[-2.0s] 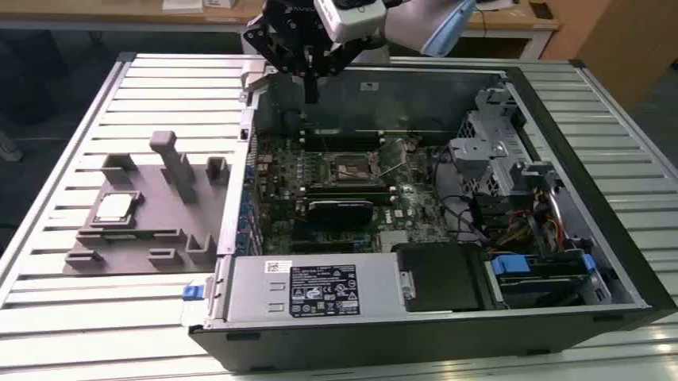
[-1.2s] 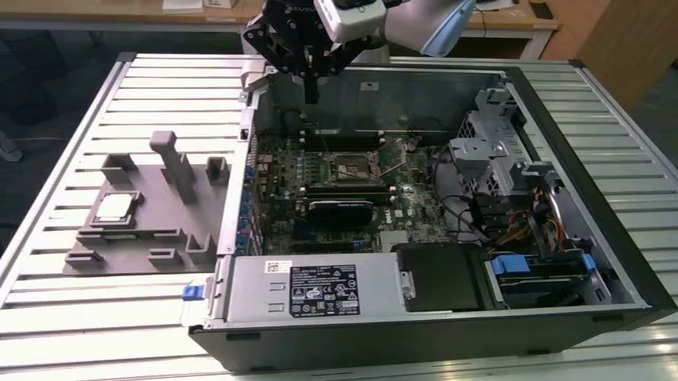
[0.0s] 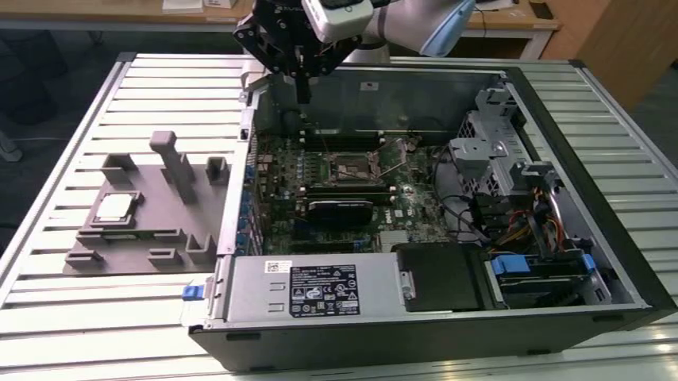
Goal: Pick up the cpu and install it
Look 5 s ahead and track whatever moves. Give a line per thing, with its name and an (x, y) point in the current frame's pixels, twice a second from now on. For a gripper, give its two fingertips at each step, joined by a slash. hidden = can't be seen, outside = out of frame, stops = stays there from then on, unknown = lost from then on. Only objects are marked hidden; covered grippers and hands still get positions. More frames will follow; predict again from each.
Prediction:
gripper: (305, 99)/(305, 99) (300, 99)/(299, 99) (294, 99)/(294, 99) (289, 99)/(288, 99) (283, 99)/(283, 99) (277, 99)/(276, 99) (270, 99)/(269, 99) (262, 99)/(261, 99) (253, 100)/(253, 99) (244, 100)/(244, 100) (234, 100)/(234, 100)

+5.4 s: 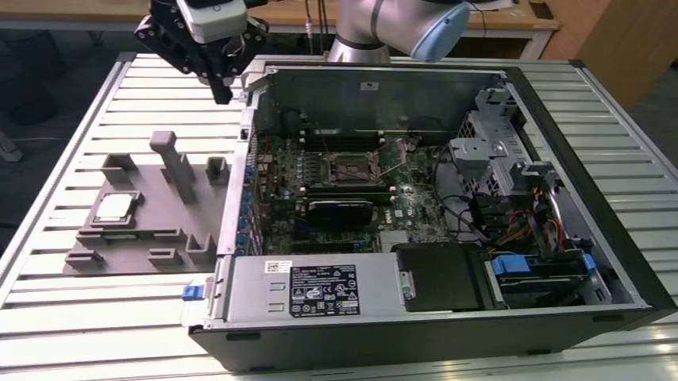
gripper: (226, 100)/(226, 100) (216, 100)/(216, 100) (206, 100)/(206, 100) (196, 100)/(195, 100) (186, 100)/(185, 100) (178, 100)/(177, 100) (171, 101)/(171, 101) (165, 101)/(165, 101) (158, 102)/(157, 102) (150, 103)/(149, 103) (142, 103)/(141, 103)

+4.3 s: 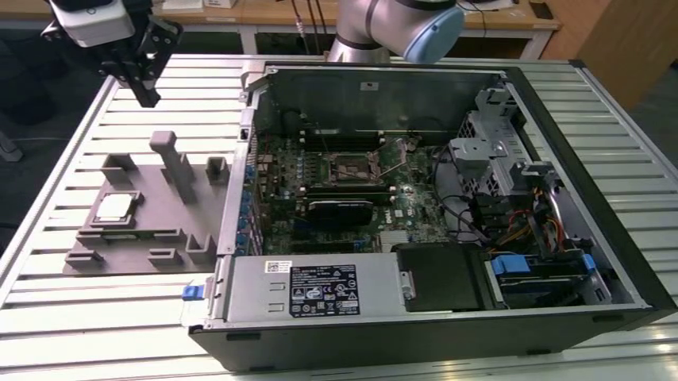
gripper: (153, 102)/(153, 102) (145, 103)/(145, 103) (138, 104)/(137, 104) (134, 108)/(133, 108) (129, 111)/(128, 111) (125, 114)/(124, 114) (122, 117)/(121, 117) (119, 120)/(119, 120) (117, 123)/(117, 123) (115, 126)/(115, 126) (113, 129)/(112, 129)

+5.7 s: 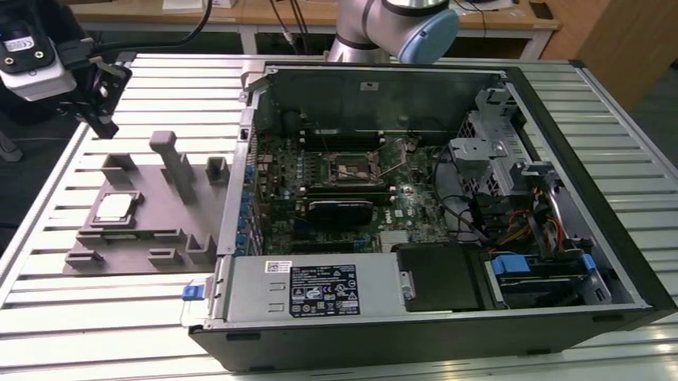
gripper: (112, 133)/(111, 133) (111, 136)/(110, 136) (109, 139)/(109, 139) (108, 141)/(108, 141) (108, 143)/(107, 143) (107, 143)/(107, 143) (107, 144)/(107, 144) (108, 146)/(107, 146) (109, 148)/(108, 148) stops

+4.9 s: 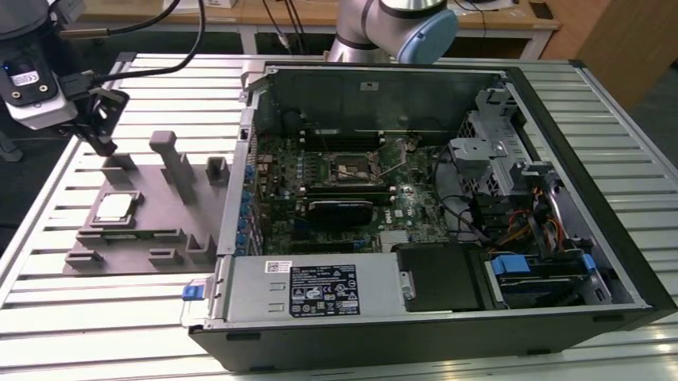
gripper: (111, 151)/(110, 151) (112, 153)/(111, 153) (113, 155)/(112, 155) (114, 157)/(113, 157) (115, 159)/(115, 159) (116, 161)/(115, 161) (115, 163)/(115, 163) (115, 164)/(114, 164) (114, 166)/(114, 166) stops

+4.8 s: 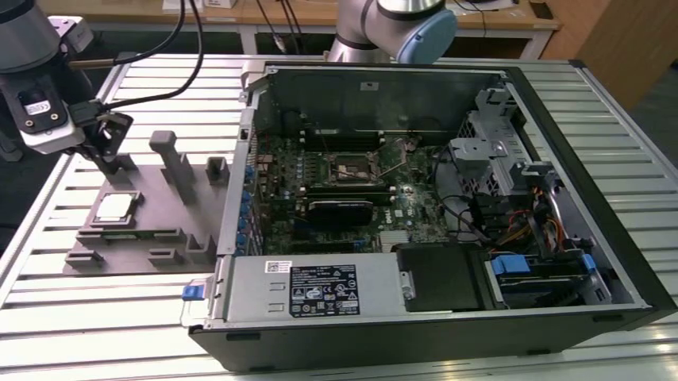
gripper: (114, 169)/(114, 169) (114, 171)/(113, 171) (113, 173)/(113, 173) (113, 176)/(113, 176) (113, 179)/(113, 179) (112, 182)/(112, 182) (113, 184)/(112, 184) (114, 187)/(113, 187) (114, 190)/(114, 190) (115, 193)/(115, 193) (116, 196)/(116, 196)

